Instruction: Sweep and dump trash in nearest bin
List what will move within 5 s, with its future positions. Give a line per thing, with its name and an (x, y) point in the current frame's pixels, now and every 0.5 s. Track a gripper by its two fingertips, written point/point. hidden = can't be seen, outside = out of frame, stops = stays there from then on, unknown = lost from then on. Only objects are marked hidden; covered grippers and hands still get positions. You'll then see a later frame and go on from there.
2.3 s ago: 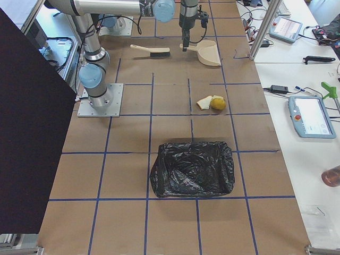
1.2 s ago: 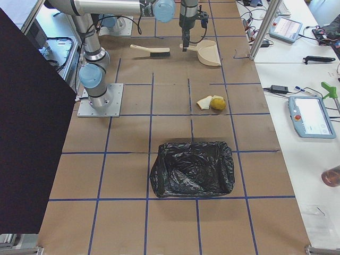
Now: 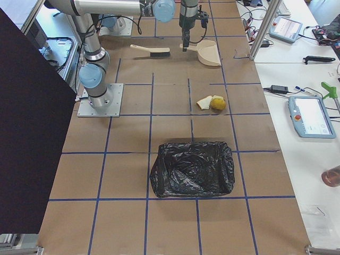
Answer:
robot's left gripper: outside outside outside/(167, 3) (159, 7)/(159, 14) (154, 21)/(154, 28) (148, 32)/(148, 40) (146, 37)/(146, 45) (145, 43)/(144, 50) (144, 43)/(144, 51) (143, 45)/(143, 52) (143, 47)/(142, 52)

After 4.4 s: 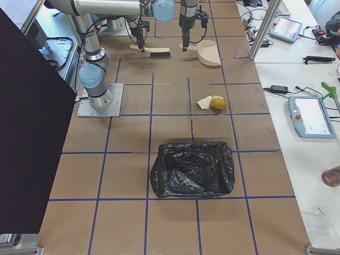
robot's left gripper: (144, 44)/(143, 51) (143, 46)/(143, 52) (142, 48)/(142, 53) (142, 49)/(142, 51) (142, 48)/(142, 49) (144, 40)/(144, 42) (153, 27)/(153, 29) (164, 10)/(164, 12) (168, 3)/(168, 5) (167, 2)/(167, 4) (165, 2)/(165, 4)
robot's right gripper: (184, 40)/(184, 51) (184, 40)/(184, 51) (184, 40)/(184, 51) (184, 40)/(184, 51) (184, 40)/(184, 51) (184, 40)/(184, 51) (184, 40)/(184, 51) (183, 39)/(184, 50) (187, 38)/(187, 48) (197, 29)/(198, 39) (199, 31)/(199, 39)

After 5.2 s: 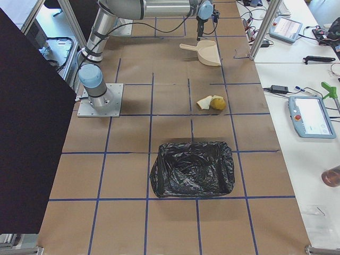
beige dustpan: (206, 53) (206, 53) (206, 53) (206, 53) (206, 53) (206, 53) (206, 53) (207, 52) (210, 50) (212, 48) (211, 56)
robot's right gripper: (198, 32)/(198, 40) (194, 36)/(194, 44) (192, 41)/(192, 49) (192, 43)/(192, 51) (193, 42)/(192, 50) (192, 44)/(192, 52) (192, 47)/(191, 52) (192, 48)/(192, 51) (197, 43)/(197, 46) (199, 40)/(199, 43) (196, 44)/(197, 47)

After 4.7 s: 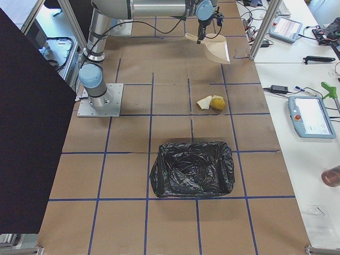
beige hand brush with black bristles: hidden hidden (173, 20) (178, 26) (187, 40) (194, 54) (202, 63) (209, 72) (213, 79) (210, 84) (207, 86)
beige dustpan: (213, 47) (210, 60) (207, 72) (206, 89) (206, 106) (204, 120) (206, 122) (208, 124) (210, 125) stops
robot's left gripper: (162, 5)/(162, 6) (162, 7)/(163, 8) (164, 12)/(164, 14) (170, 22)/(170, 23) (180, 37)/(180, 39) (187, 51)/(187, 53) (197, 61)/(196, 64) (201, 69)/(201, 72) (201, 73)/(200, 76) (200, 77)/(199, 81) (197, 79)/(196, 82)
robot's right gripper: (198, 41)/(198, 44) (195, 47)/(196, 51) (189, 63)/(191, 67) (187, 84)/(191, 89) (191, 109)/(196, 112) (195, 129)/(201, 131) (199, 135)/(205, 136) (205, 136)/(211, 136) (210, 135)/(216, 135) (213, 134)/(219, 134) (215, 134)/(221, 134)

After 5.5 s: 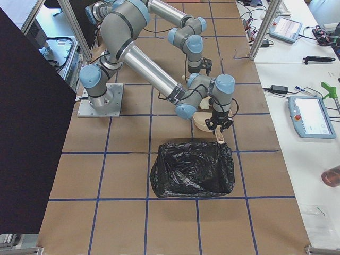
beige hand brush with black bristles: (205, 89) (203, 93) (200, 97) (199, 99) (197, 100) (195, 102) (194, 103) (192, 104) (190, 105) (190, 104) (192, 99)
white bread piece: (205, 103) (204, 105) (204, 107) (203, 108) (203, 109) (203, 110) (204, 110) (204, 111) (204, 113) (203, 115) (203, 116)
robot's left gripper: (194, 80)/(193, 84) (191, 83)/(191, 86) (189, 91)/(188, 94) (188, 98)/(188, 100) (185, 105)/(184, 107) (186, 97)/(185, 100) (183, 93)/(184, 96) (178, 95)/(179, 98) (176, 101)/(177, 104) (178, 108)/(179, 110) (179, 107)/(179, 109)

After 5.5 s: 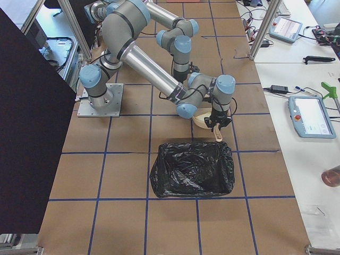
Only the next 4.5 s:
beige hand brush with black bristles: (194, 95) (197, 77) (197, 60) (180, 46) (169, 47) (158, 48) (148, 49) (145, 51) stops
beige dustpan: (212, 120) (212, 119) (212, 118) (213, 113) (212, 106) (211, 99) (210, 93) (204, 100) (198, 114) (198, 134)
white bread piece: (203, 117) (203, 116) (203, 115) (205, 110) (204, 103) (202, 96) (201, 89) (195, 97) (188, 111) (188, 130)
robot's left gripper: (179, 94)/(179, 97) (187, 74)/(187, 77) (184, 57)/(184, 60) (166, 44)/(167, 47) (149, 44)/(149, 46) (138, 48)/(138, 51) (135, 48)/(135, 50) stops
robot's right gripper: (212, 131)/(218, 131) (212, 131)/(218, 130) (212, 129)/(218, 129) (213, 124)/(219, 124) (214, 119)/(220, 119) (214, 113)/(220, 113) (210, 105)/(216, 105) (202, 110)/(209, 110) (197, 129)/(204, 130) (197, 151)/(205, 151)

